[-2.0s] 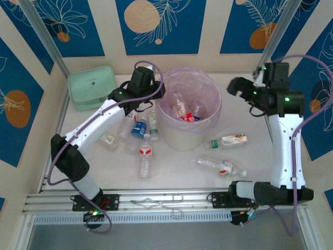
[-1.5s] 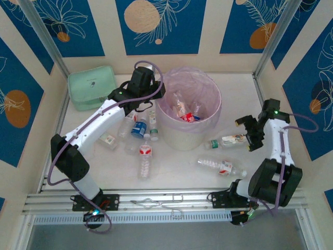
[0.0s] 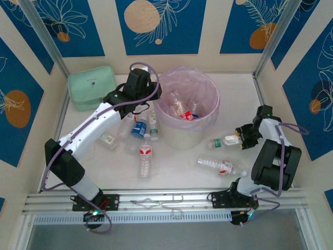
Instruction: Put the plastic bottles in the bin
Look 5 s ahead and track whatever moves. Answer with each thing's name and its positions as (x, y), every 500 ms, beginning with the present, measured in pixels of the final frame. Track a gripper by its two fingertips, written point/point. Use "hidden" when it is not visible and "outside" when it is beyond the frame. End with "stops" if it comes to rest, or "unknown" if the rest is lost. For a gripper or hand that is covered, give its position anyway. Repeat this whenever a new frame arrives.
clear bottle with green neck band: (229, 141) (251, 118) (262, 91) (232, 67) (196, 88) (192, 103) (190, 105) (192, 104) (193, 105) (191, 106) (195, 106)
robot's right gripper: (238, 136)/(241, 146) (261, 111)/(266, 121) (279, 83)/(284, 92) (234, 52)/(243, 55) (191, 82)/(200, 80) (185, 101)/(192, 98) (179, 103)/(190, 99) (175, 100)/(192, 93) (182, 91)/(196, 85) (188, 102)/(194, 100) (185, 95)/(198, 92)

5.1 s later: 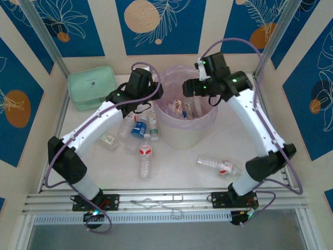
ribbed clear bottle with red label: (221, 167) (221, 167) (221, 167) (222, 165) (223, 161) (225, 153) (234, 138) (247, 97) (235, 83) (205, 98) (188, 106)
robot's right gripper: (188, 90)/(205, 87) (226, 103)/(247, 113) (225, 146)/(238, 162) (219, 157)/(227, 175) (218, 154)/(223, 168) (219, 150)/(223, 159) (227, 137)/(233, 144) (243, 107)/(251, 111) (201, 66)/(209, 64) (189, 110)/(196, 107) (189, 103)/(204, 98)

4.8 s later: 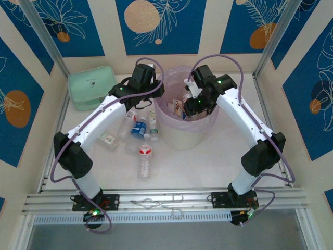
ribbed clear bottle with red label: (189, 105) (185, 107) (183, 108) (185, 106) (188, 107) stops
square bottle with white-green label: (102, 137) (102, 137) (102, 137) (102, 137) (102, 137) (102, 137) (102, 137) (102, 137) (102, 137) (102, 134) (103, 122)
robot's left gripper: (156, 88)/(161, 87) (156, 88)/(161, 87) (156, 88)/(162, 87) (158, 87)/(163, 87) (162, 88)/(169, 88) (152, 86)/(172, 89) (88, 106)/(108, 101) (87, 140)/(96, 130) (85, 135)/(90, 126) (89, 133)/(92, 128) (79, 115)/(82, 111)
robot's right gripper: (190, 112)/(200, 108) (189, 93)/(201, 88) (184, 106)/(187, 105) (195, 93)/(210, 92) (218, 98)/(236, 107) (228, 98)/(243, 108) (231, 95)/(245, 107) (225, 96)/(238, 107) (227, 95)/(240, 106) (230, 95)/(243, 106) (231, 94)/(242, 105)

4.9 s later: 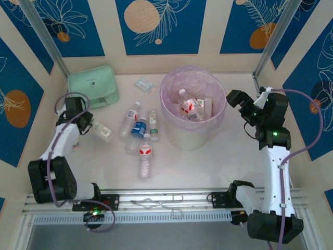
ribbed clear bottle with red label: (190, 107) (190, 107) (190, 107) (190, 108) (189, 108) (186, 109) (184, 109) stops
square bottle with white-green label: (98, 128) (124, 100) (150, 72) (170, 85) (188, 96) (193, 103) (196, 108) stops
robot's left gripper: (82, 123)/(85, 118) (89, 83)/(93, 79) (145, 55)/(150, 54) (183, 65)/(188, 65) (188, 82)/(193, 83) (193, 94)/(197, 95) (193, 95)/(203, 97) (186, 91)/(205, 99) (121, 87)/(143, 89) (117, 121)/(135, 122) (122, 122)/(134, 121)
robot's right gripper: (230, 94)/(242, 106) (227, 95)/(235, 104) (226, 100)/(228, 102) (224, 99)/(228, 103) (225, 98)/(228, 102) (223, 99)/(227, 102) (220, 99)/(224, 102) (220, 98)/(224, 102) (219, 97)/(224, 102) (221, 99)/(226, 104) (222, 100)/(228, 105)

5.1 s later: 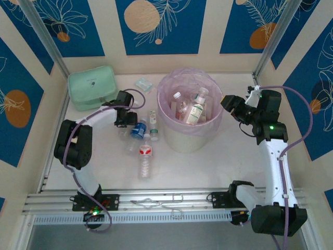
square bottle with white-green label: (195, 109) (195, 109) (195, 109) (194, 108) (196, 109) (197, 110) (198, 110) (198, 110) (199, 110) (200, 110) (205, 109)
clear bottle with red-white label: (128, 120) (123, 101) (149, 87) (176, 73) (182, 87) (186, 96) (188, 98) (188, 102) (187, 102) (189, 100) (193, 99)
robot's left gripper: (122, 121)/(133, 121) (115, 104)/(125, 104) (123, 85)/(133, 86) (167, 80)/(176, 82) (177, 91)/(185, 93) (176, 103)/(183, 105) (178, 103)/(186, 106) (176, 101)/(189, 106) (177, 104)/(191, 110) (182, 99)/(193, 105) (186, 103)/(193, 107)
robot's right gripper: (222, 100)/(228, 105) (223, 97)/(228, 102) (221, 97)/(226, 101) (219, 98)/(222, 101) (216, 100)/(218, 102) (216, 99)/(219, 101) (216, 98)/(221, 102) (217, 95)/(226, 103) stops

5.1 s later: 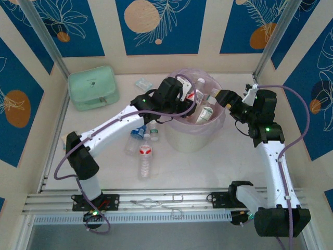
clear bottle with blue label: (136, 136) (136, 136) (136, 136) (136, 136) (136, 135) (133, 125) (141, 87) (178, 78) (182, 89) (183, 91) (184, 92)
robot's left gripper: (187, 103)/(194, 107) (178, 98)/(195, 108) (126, 89)/(148, 95) (119, 137)/(135, 137) (126, 142)/(137, 142) (122, 137)/(131, 136) (127, 91)/(132, 91) (171, 87)/(177, 89) (173, 98)/(177, 100) (175, 101)/(188, 108) (182, 90)/(192, 96)

